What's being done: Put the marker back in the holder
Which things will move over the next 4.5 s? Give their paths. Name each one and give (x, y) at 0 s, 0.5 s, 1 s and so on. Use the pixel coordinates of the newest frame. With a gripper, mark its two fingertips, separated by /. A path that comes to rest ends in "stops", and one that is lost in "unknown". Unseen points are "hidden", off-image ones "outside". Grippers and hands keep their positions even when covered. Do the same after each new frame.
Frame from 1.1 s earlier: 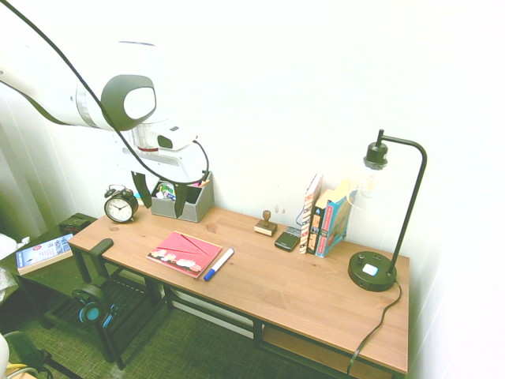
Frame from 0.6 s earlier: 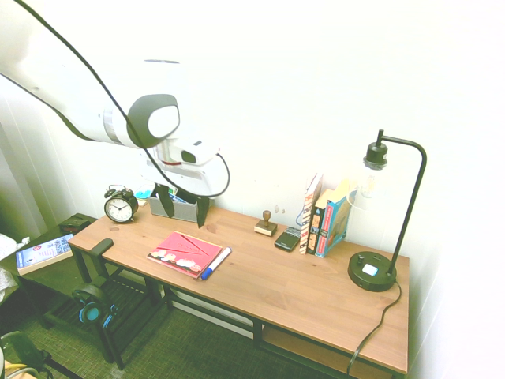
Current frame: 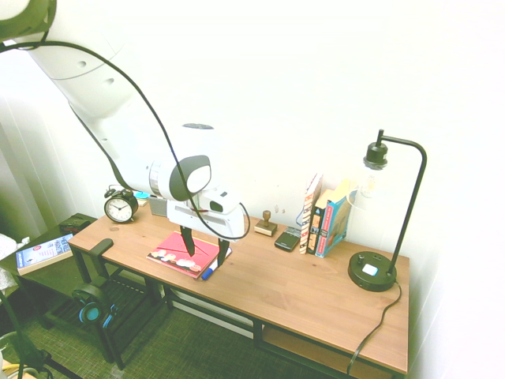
white marker with blue cap: (217, 264) (217, 264) (218, 265) (223, 266) (228, 268) (225, 261) (191, 219) (158, 183) (166, 188) (174, 193)
gripper: (220, 263)/(194, 253) (227, 274)/(203, 265) (233, 276)/(208, 266) (232, 276)/(214, 268) (229, 278)/(219, 273) (225, 275)/(223, 274) (184, 223)/(182, 222) (146, 184)/(145, 182) (158, 190)/(158, 188) (167, 192)/(167, 191)

